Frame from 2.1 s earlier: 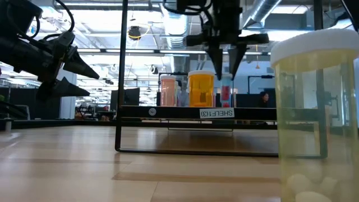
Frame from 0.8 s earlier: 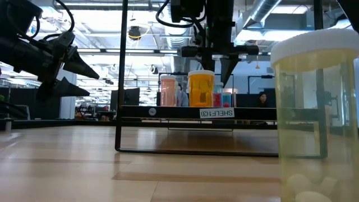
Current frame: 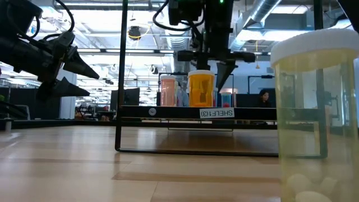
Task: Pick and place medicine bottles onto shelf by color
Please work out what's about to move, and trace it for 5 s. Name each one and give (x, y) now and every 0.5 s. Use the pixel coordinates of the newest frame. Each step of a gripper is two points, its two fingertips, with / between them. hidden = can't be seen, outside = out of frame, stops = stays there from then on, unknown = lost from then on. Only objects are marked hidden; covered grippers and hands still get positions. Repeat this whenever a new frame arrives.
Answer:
robot's right gripper: (208, 96)/(220, 95) (208, 98)/(221, 98) (209, 84)/(230, 85) (238, 65)/(262, 64) (298, 86)/(331, 83) (311, 105)/(348, 103) (308, 126)/(343, 126) (308, 128)/(336, 129) (310, 121)/(328, 121) (287, 100)/(301, 99) (245, 93)/(257, 93)

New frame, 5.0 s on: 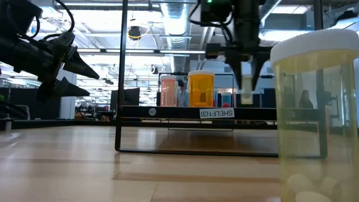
small pale yellow bottle: (247, 89) (233, 95) (228, 98) stops
pink medicine bottle: (323, 127) (323, 127) (323, 127) (323, 127) (323, 127) (323, 127) (323, 127) (323, 127) (323, 127) (323, 127) (302, 107)
robot's right gripper: (245, 93)/(257, 93) (228, 99)/(242, 99) (223, 101)/(237, 102) (223, 101)/(239, 102) (221, 100)/(242, 101) (231, 83)/(255, 82) (251, 61)/(277, 61) (308, 91)/(344, 89) (317, 125)/(356, 127) (319, 129)/(350, 131) (318, 122)/(338, 123)

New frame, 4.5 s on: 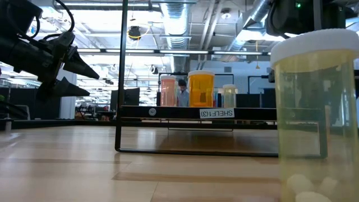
pink medicine bottle: (323, 127) (302, 107) (282, 88) (259, 79) (233, 86) (226, 93) (225, 94) stops
robot's right gripper: (319, 129)/(350, 131) (318, 122)/(338, 123) (295, 93)/(313, 93) (250, 80)/(265, 81) (228, 88)/(243, 90) (221, 95)/(235, 97) (214, 94)/(235, 97) (222, 79)/(249, 82) (267, 47)/(296, 47) (281, 32)/(312, 34) outside

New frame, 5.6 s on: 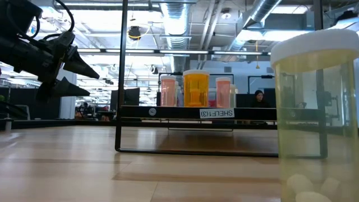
robot's right gripper: outside outside outside outside outside (269, 12)/(265, 22) (249, 44)/(248, 50) (258, 62)/(258, 68) (266, 74)/(265, 81) stops

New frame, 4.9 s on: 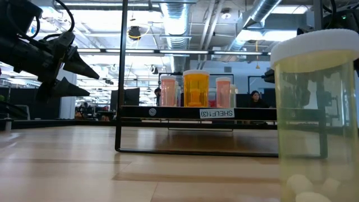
robot's left gripper: (89, 95)/(99, 79) (99, 79)/(105, 55) (105, 42)/(106, 11) (115, 19)/outside outside outside outside outside outside (266, 68)/outside (256, 103)/outside
robot's right gripper: (266, 76)/(266, 83) (266, 77)/(266, 83) (267, 77)/(266, 83) (267, 77)/(266, 84) (269, 86)/(269, 92) (270, 88)/(270, 94) (271, 90)/(271, 96) (271, 90)/(271, 96) (271, 91)/(271, 97) stops

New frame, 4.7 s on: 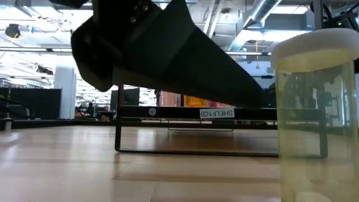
yellow bottle with white pills: (318, 127) (316, 121) (314, 115) hidden hidden hidden hidden (112, 1) (125, 45) (136, 59) (157, 72)
robot's left gripper: (262, 93)/outside (249, 107)/outside (272, 109)/(327, 99) (323, 41)/outside outside outside outside outside (130, 43)/(129, 37) (143, 57)/(140, 52) (163, 69)/(161, 65)

